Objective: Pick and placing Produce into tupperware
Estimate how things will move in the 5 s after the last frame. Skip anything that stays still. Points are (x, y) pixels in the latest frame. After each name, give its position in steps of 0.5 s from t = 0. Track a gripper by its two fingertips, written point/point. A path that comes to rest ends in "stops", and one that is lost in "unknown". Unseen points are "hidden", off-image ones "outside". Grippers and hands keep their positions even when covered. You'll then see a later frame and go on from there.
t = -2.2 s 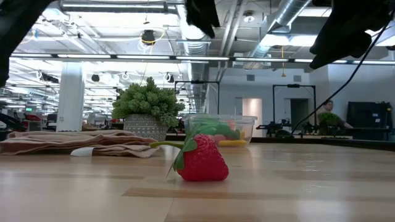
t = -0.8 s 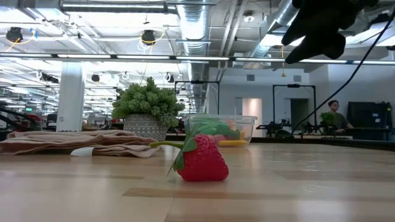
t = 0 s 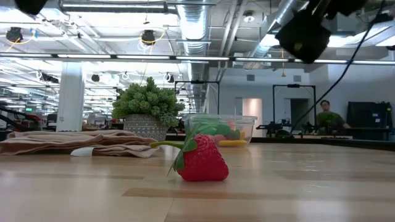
red toy strawberry: (199, 157) (199, 157) (211, 157) (215, 158) stops
robot's left gripper: outside (75, 19)/outside (63, 32)/outside (62, 34)/outside (62, 35)/outside (62, 37)/(56, 1) (63, 37)/(56, 2) (63, 38)/(56, 3) stops
robot's right gripper: outside/(278, 38) (256, 15)/(231, 71) (193, 106)/(187, 133) (224, 120)/(207, 149) (229, 142)/(213, 160) (233, 150)/(213, 163) (219, 138)/(201, 151) (211, 131)/(196, 145) (209, 122)/(193, 138) (218, 139)/(201, 149) (226, 146)/(207, 154)

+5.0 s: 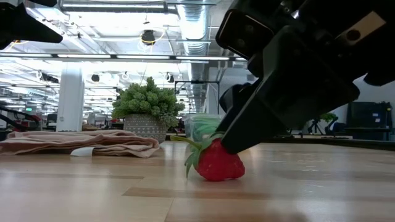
red toy strawberry: (215, 158) (213, 157) (210, 156) (185, 135) (189, 152) stops
robot's left gripper: (62, 39)/(56, 6) (62, 39)/(56, 6) (62, 42)/(57, 11) (61, 43)/(56, 12) (60, 44)/(55, 13) (61, 45)/(55, 15) (61, 46)/(55, 17) (61, 46)/(56, 17) (61, 46)/(56, 17) (60, 47)/(56, 18) (58, 50)/(52, 21)
robot's right gripper: (226, 146)/(207, 154) (230, 152)/(216, 158) (221, 149)/(213, 156) (192, 124)/(190, 134) (222, 163)/(218, 167) (222, 158)/(215, 166) (207, 141)/(203, 163) (190, 130)/(188, 149) (174, 109)/(175, 133) (131, 117)/(143, 147) (149, 152)/(159, 172)

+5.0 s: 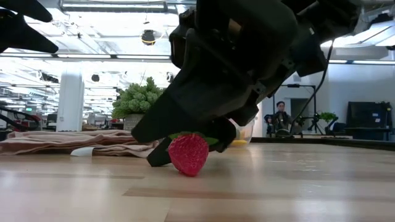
red toy strawberry: (189, 153) (189, 153) (189, 153) (191, 152) (214, 148) (211, 98) (208, 77) (200, 138) (195, 139) (190, 140) (188, 141)
robot's left gripper: (58, 50)/(52, 21) (58, 50)/(52, 21) (58, 50)/(52, 21) (59, 49)/(54, 19) (61, 46)/(56, 17) (66, 45)/(63, 17) (67, 45)/(65, 17) (68, 44)/(66, 15) (68, 43)/(66, 13) (77, 49)/(82, 21) (97, 60)/(111, 36)
robot's right gripper: (149, 152)/(159, 172) (183, 189)/(179, 191) (187, 193)/(183, 194) (191, 195)/(188, 196) (203, 171)/(199, 176) (188, 90)/(188, 106) (200, 60)/(201, 69) (213, 73)/(214, 76) (219, 80)/(220, 84) (263, 141)/(263, 141) (292, 91)/(295, 97)

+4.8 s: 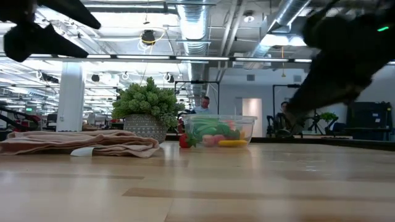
robot's left gripper: (89, 55)/(100, 29) (100, 62)/(113, 43) (95, 65)/(107, 53) (91, 69)/(102, 59) (91, 69)/(102, 59) (91, 69)/(102, 59) (86, 73)/(97, 63) stops
robot's right gripper: (286, 114)/(288, 116) (275, 111)/(279, 118) (196, 116)/(203, 119) (198, 131)/(205, 132) (199, 133)/(207, 135) (199, 134)/(207, 136) (195, 142)/(203, 145) (197, 142)/(204, 144) (194, 141)/(202, 143) (198, 142)/(198, 142) (196, 138)/(196, 138)

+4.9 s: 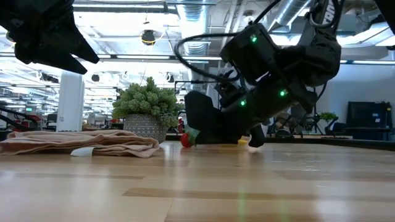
red toy strawberry: (188, 140) (185, 123) (204, 108) (222, 109) (228, 120) (230, 124) stops
robot's left gripper: (87, 72)/(98, 62) (87, 72)/(98, 62) (91, 69)/(103, 59) (94, 64)/(106, 54) (94, 64)/(106, 54) (96, 63)/(108, 53) (103, 63)/(118, 53) (109, 40)/(125, 28) outside outside outside
robot's right gripper: (197, 141)/(197, 141) (192, 125)/(193, 125) (214, 101)/(214, 101) (233, 101)/(233, 101) (232, 110)/(234, 110) (231, 84)/(234, 84) (241, 28)/(244, 29) outside outside outside outside

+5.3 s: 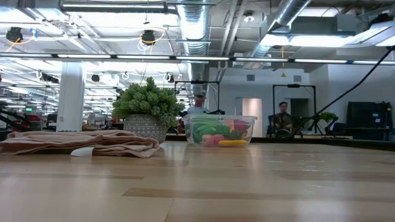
robot's left gripper: outside outside (174, 2)/outside (131, 12)/outside (118, 7)/outside (97, 2)/outside (96, 5)/outside (96, 5)/outside (96, 3)/outside outside outside

